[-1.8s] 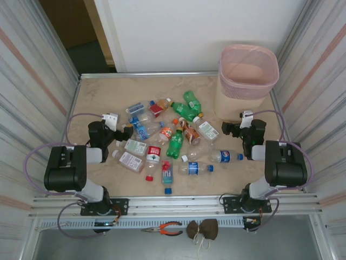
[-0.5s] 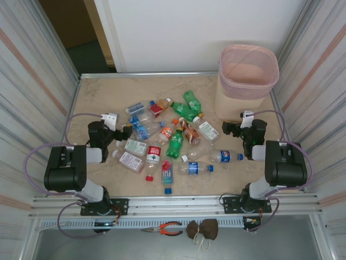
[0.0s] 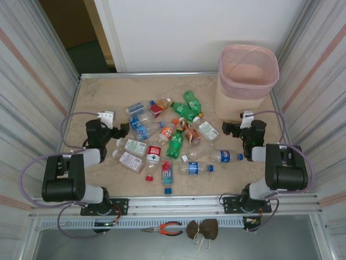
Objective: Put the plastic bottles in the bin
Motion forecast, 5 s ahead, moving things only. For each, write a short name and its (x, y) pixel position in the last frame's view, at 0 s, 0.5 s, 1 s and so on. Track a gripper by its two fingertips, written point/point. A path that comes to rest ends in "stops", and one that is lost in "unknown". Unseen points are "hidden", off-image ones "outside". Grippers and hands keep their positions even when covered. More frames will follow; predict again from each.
clear Pepsi bottle with blue label: (225, 157) (225, 157) (225, 157) (225, 157) (226, 156) (226, 156) (227, 155) (240, 146) (242, 105) (241, 70) (237, 61)
robot's left gripper: (110, 119)/(127, 122) (106, 115)/(123, 116) (103, 112)/(120, 111) (104, 117)/(120, 117) (97, 116)/(113, 115) stops
robot's right gripper: (225, 121)/(242, 120) (226, 120)/(243, 119) (233, 120)/(247, 131) (233, 140)/(238, 159) (223, 146)/(225, 164) (221, 149)/(223, 163) (227, 151)/(228, 161) (239, 140)/(241, 150) (244, 105)/(252, 111) (235, 63)/(244, 66) (235, 55)/(243, 57)

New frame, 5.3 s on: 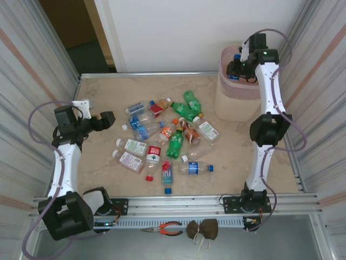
bin with pink liner: (246, 82) (245, 85) (242, 89) stops
robot's right gripper: (229, 73)/(237, 74) (223, 92)/(231, 93) (219, 104)/(226, 105) (214, 103)/(224, 105) (219, 91)/(231, 94) (227, 78)/(241, 80) (213, 105)/(227, 98) (198, 159)/(201, 141) (196, 173)/(196, 157) (192, 175)/(192, 160) (192, 177)/(191, 165)

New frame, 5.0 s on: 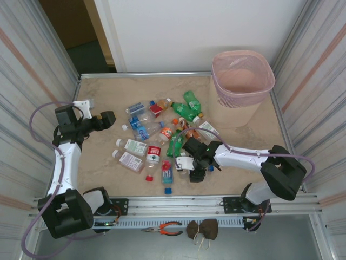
clear water bottle with blue label: (195, 168) (194, 166) (193, 164) (196, 122) (220, 74) (240, 66) (238, 80) hidden hidden hidden hidden
robot's right gripper: (192, 177)/(191, 165) (192, 177)/(191, 165) (191, 173)/(191, 162) (188, 125)/(194, 117) (213, 70)/(222, 67) (240, 60)/(248, 61) (231, 86)/(237, 87) (223, 102)/(230, 102) (221, 102)/(231, 102) (226, 88)/(238, 88) (228, 75)/(241, 74)

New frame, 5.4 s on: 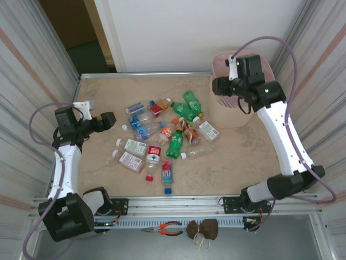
square Fiji bottle with blue cap: (168, 174) (168, 174) (168, 174) (168, 174) (168, 174) (169, 173) (169, 168) (175, 136) (190, 107) (219, 83) (244, 64)
robot's right gripper: (217, 84)/(230, 82) (191, 125)/(204, 125) (166, 162)/(181, 158) (161, 172)/(177, 167) (162, 172)/(175, 169) (163, 172)/(173, 169) (163, 166)/(174, 163) (169, 134)/(180, 132) (186, 103)/(196, 102) (213, 67)/(224, 67) (241, 60)/(253, 60)

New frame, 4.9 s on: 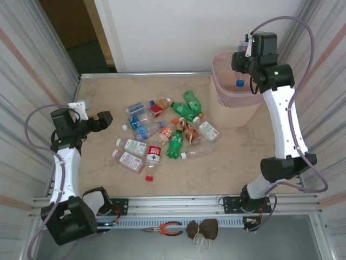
square Fiji bottle with blue cap: (242, 63) (249, 71) (248, 81) hidden hidden hidden hidden hidden hidden hidden hidden
robot's left gripper: (97, 116)/(111, 114) (98, 116)/(112, 113) (98, 116)/(112, 113) (98, 116)/(112, 113) (98, 116)/(112, 113) (99, 116)/(112, 114) (115, 122)/(130, 123) (135, 141)/(148, 145) (140, 171)/(152, 175) (146, 177)/(155, 179) (148, 178)/(154, 179)
robot's right gripper: (238, 59)/(250, 59) (244, 69)/(255, 68) (243, 83)/(253, 82) (239, 92)/(249, 92) (235, 93)/(249, 92) (237, 78)/(252, 78) (237, 67)/(253, 69) (229, 81)/(242, 83) (227, 89)/(239, 91) (225, 92)/(238, 93) (224, 93)/(236, 94)

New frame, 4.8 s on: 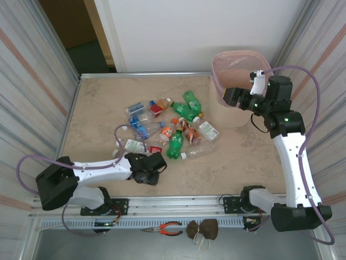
clear bottle with red label and red cap: (154, 159) (156, 142) (159, 122) (169, 107) (171, 108) (172, 110) (181, 97) (190, 83) (208, 77) (228, 74) (240, 72)
robot's left gripper: (148, 178)/(154, 179) (150, 173)/(155, 174) (157, 143)/(162, 145) (169, 127)/(172, 132) (173, 127)/(174, 134) (174, 131)/(175, 138) (173, 128)/(174, 140) (162, 121)/(168, 135) (158, 121)/(166, 133) (154, 123)/(162, 135) (152, 125)/(161, 136)
robot's right gripper: (225, 92)/(237, 94) (223, 94)/(234, 96) (206, 98)/(215, 97) (180, 114)/(186, 103) (171, 129)/(173, 111) (170, 123)/(172, 107) (169, 120)/(171, 108) (181, 96)/(187, 87) (222, 55)/(230, 56) (238, 57)/(241, 65) (237, 70)/(238, 80)

